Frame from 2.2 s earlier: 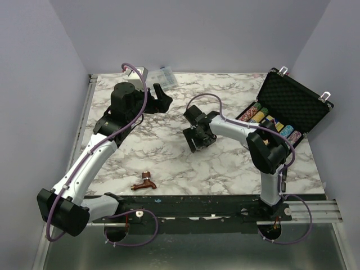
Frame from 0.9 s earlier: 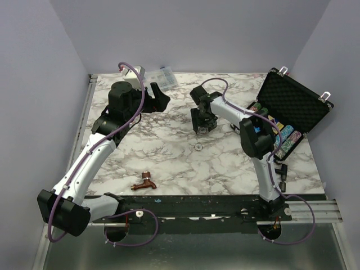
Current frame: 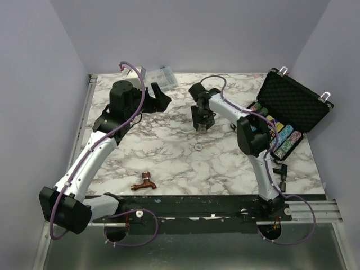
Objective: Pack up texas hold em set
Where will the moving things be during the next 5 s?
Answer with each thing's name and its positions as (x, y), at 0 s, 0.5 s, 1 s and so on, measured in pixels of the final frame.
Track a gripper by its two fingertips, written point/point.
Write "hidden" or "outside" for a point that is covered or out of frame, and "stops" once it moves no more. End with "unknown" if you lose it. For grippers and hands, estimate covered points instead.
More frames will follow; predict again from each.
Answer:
robot's right gripper: (198, 130)/(207, 129) (198, 130)/(207, 129) (199, 130)/(206, 129) (199, 130)/(205, 129) (199, 135)/(205, 134) (195, 132)/(204, 130) (197, 134)/(205, 131) (195, 135)/(203, 132) (194, 136)/(202, 133) stops

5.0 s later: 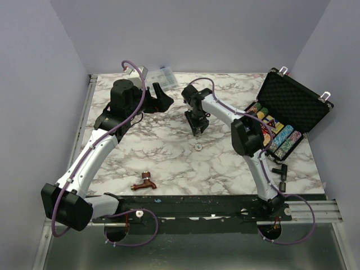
white poker chip: (199, 133) (200, 137) (199, 146) (199, 146) (199, 146) (199, 146) (199, 146) (199, 146) (199, 146) (198, 145) (198, 142)
robot's left gripper: (157, 99)/(173, 99) (157, 99)/(173, 100) (158, 100)/(173, 100) (158, 100)/(173, 100) (158, 100)/(173, 100) (158, 99)/(174, 99) (160, 100)/(175, 100) (160, 100)/(175, 100) (161, 101)/(176, 101) (146, 96)/(158, 91) (148, 105)/(155, 95)
robot's right gripper: (195, 135)/(200, 133) (198, 137)/(204, 135) (197, 149)/(202, 146) (196, 147)/(201, 146) (194, 148)/(202, 145) (193, 149)/(202, 145) (194, 149)/(202, 146) (195, 149)/(201, 146) (195, 148)/(201, 146) (195, 148)/(200, 146) (195, 144)/(201, 141)

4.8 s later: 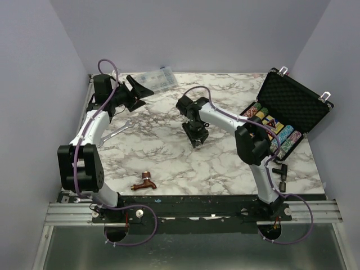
white poker chip: (198, 144) (199, 138) (201, 137) (205, 138) (207, 140) (209, 142) (211, 143) (210, 143) (205, 135) (202, 128) (203, 126)
white poker chip: (198, 146) (199, 140) (201, 138) (205, 139) (207, 141) (209, 142) (211, 144) (210, 144) (205, 135) (202, 128) (203, 126)
robot's left gripper: (145, 101)/(153, 92) (166, 113)/(171, 103) (195, 128)/(197, 122) (202, 134)/(204, 129) (205, 136)/(207, 133) (207, 139)/(208, 136) (210, 142)/(210, 142) (210, 142)/(210, 142) (203, 130)/(203, 130) (201, 125)/(201, 125) (202, 124)/(202, 124)
robot's right gripper: (195, 146)/(201, 144) (196, 140)/(202, 137) (197, 138)/(203, 135) (202, 139)/(208, 136) (205, 140)/(211, 137) (206, 142)/(213, 139) (208, 144)/(214, 141) (205, 145)/(217, 140) (205, 144)/(220, 140) (210, 131)/(215, 134) (207, 128)/(207, 129)

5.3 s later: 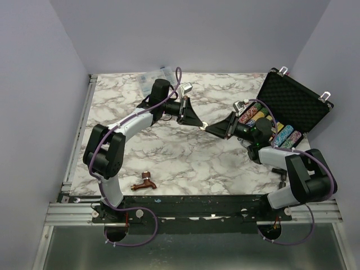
white poker chip: (204, 126) (204, 126) (213, 124) (235, 116) hidden hidden hidden hidden hidden hidden hidden
white poker chip: (204, 126) (204, 126) (213, 124) (235, 116) hidden hidden hidden hidden hidden hidden hidden
robot's left gripper: (203, 124)/(203, 124) (203, 125)/(203, 125) (196, 124)/(201, 122) (183, 116)/(194, 116) (180, 117)/(194, 117) stops
robot's right gripper: (206, 128)/(206, 129) (205, 129)/(205, 129) (211, 124)/(211, 124) (238, 120)/(238, 120) (239, 125)/(239, 125) (239, 124)/(239, 124) (241, 123)/(241, 123) (240, 124)/(240, 124) (238, 125)/(240, 123) (236, 126)/(244, 120) (261, 97)/(280, 105)

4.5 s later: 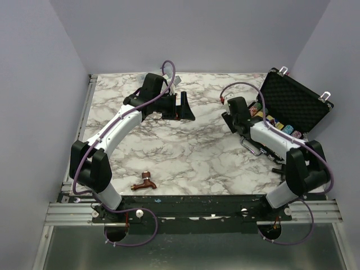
black poker case: (282, 116) (282, 116) (282, 116) (282, 116) (282, 116) (277, 120) (269, 128) (269, 130) stops
robot's right gripper: (235, 124)/(245, 119) (267, 94)/(286, 104) (294, 67)/(310, 82) (297, 69)/(311, 84) (297, 71)/(310, 86) (295, 75)/(307, 90) (286, 100)/(297, 114) (265, 109)/(276, 119) (239, 122)/(245, 126) (232, 120)/(238, 122) (237, 122)/(238, 122)

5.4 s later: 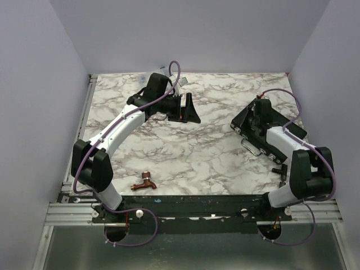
robot's right gripper: (240, 124)/(240, 124) (237, 128)/(237, 128) (234, 134)/(234, 134) (233, 145)/(233, 145) (232, 125)/(232, 125) (235, 134)/(235, 134) (232, 139)/(232, 139) (233, 138)/(233, 138) (233, 142)/(238, 145) (258, 140)/(262, 144) (276, 157)/(277, 159)

